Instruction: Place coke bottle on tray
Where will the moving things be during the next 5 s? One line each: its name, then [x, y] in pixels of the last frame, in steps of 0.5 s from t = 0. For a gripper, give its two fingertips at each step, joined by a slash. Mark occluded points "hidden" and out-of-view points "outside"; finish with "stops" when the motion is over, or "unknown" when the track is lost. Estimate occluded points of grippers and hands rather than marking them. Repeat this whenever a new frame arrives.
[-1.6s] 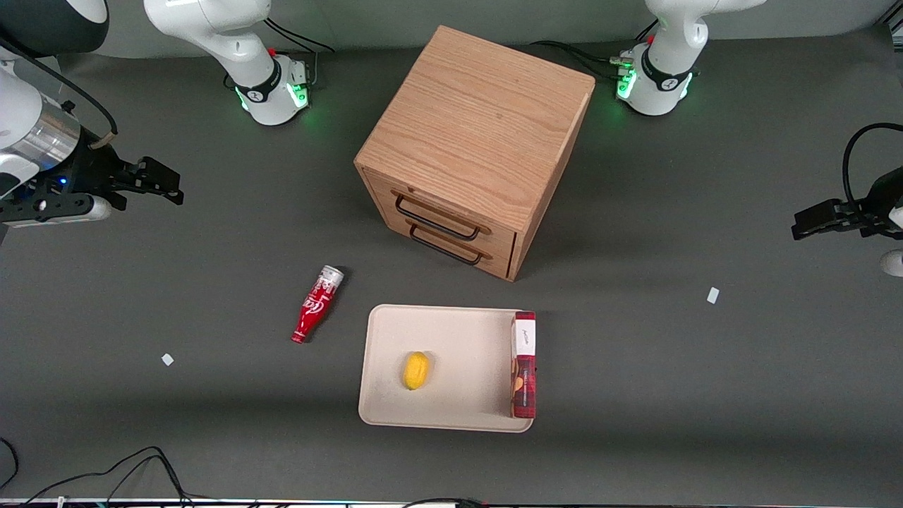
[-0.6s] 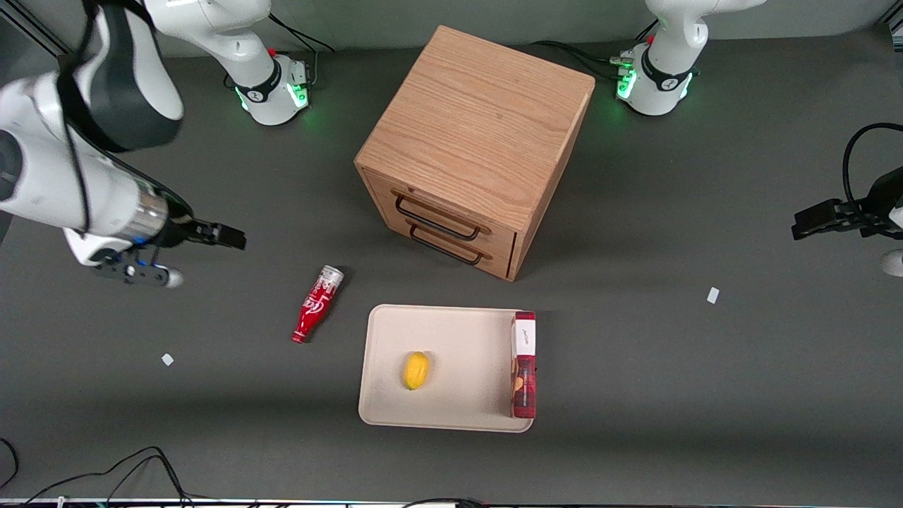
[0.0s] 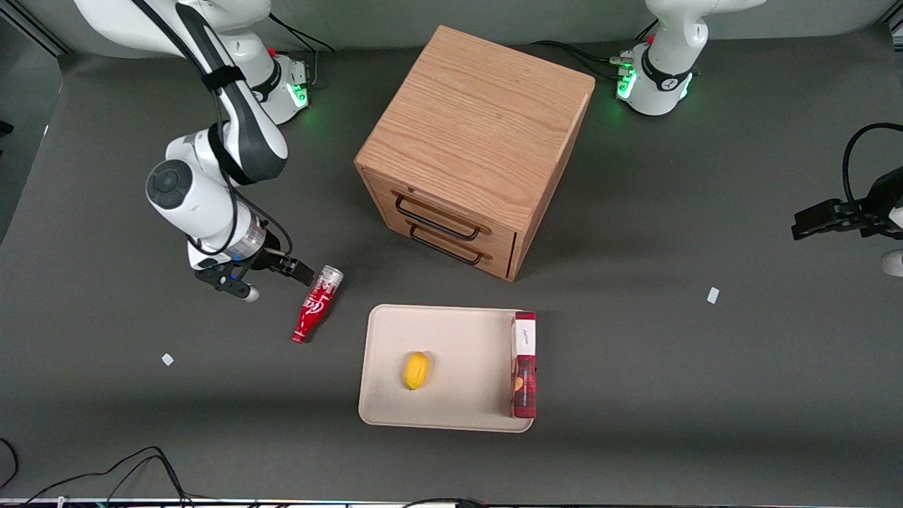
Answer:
red coke bottle: [319, 302] [319, 302] [319, 302] [319, 302] [317, 302] [311, 301] [305, 300] [286, 285] [250, 259] [219, 261] [249, 290]
gripper: [277, 269]/[310, 282] [296, 282]/[327, 297] [302, 283]/[332, 298] [305, 289]/[334, 304] [306, 290]/[333, 304] [312, 294]/[329, 303] [312, 295]/[329, 304] [292, 279]/[311, 289] [243, 242]/[266, 253] [194, 231]/[221, 240] [264, 288]/[291, 291]

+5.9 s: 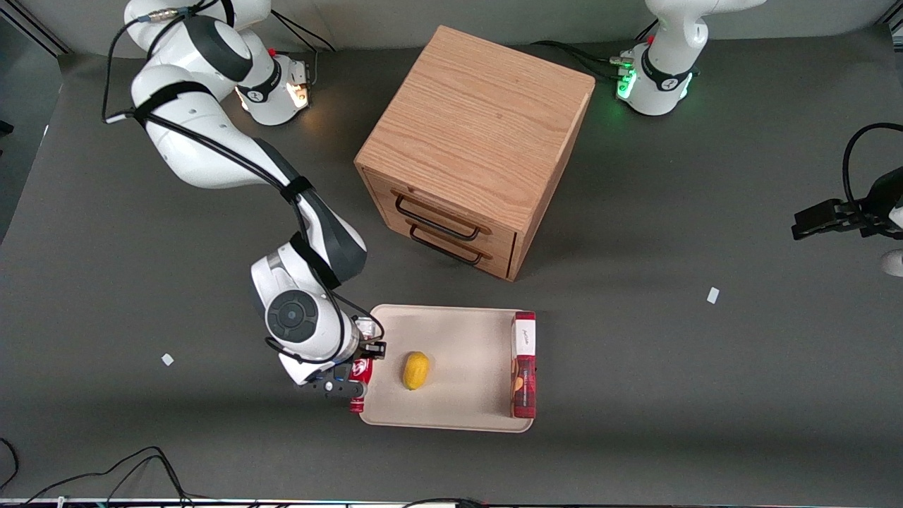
red coke bottle: [361, 364] [372, 366] [376, 368] [380, 368] [384, 367] [389, 367] stops
gripper: [352, 353]/[375, 355] [364, 360]/[387, 361] [368, 362]/[390, 363] [359, 362]/[397, 364] [359, 362]/[397, 364] [359, 363]/[397, 365] [331, 346]/[374, 351] [273, 315]/[318, 323] [206, 255]/[253, 261] [141, 220]/[192, 217] [136, 210]/[191, 206]

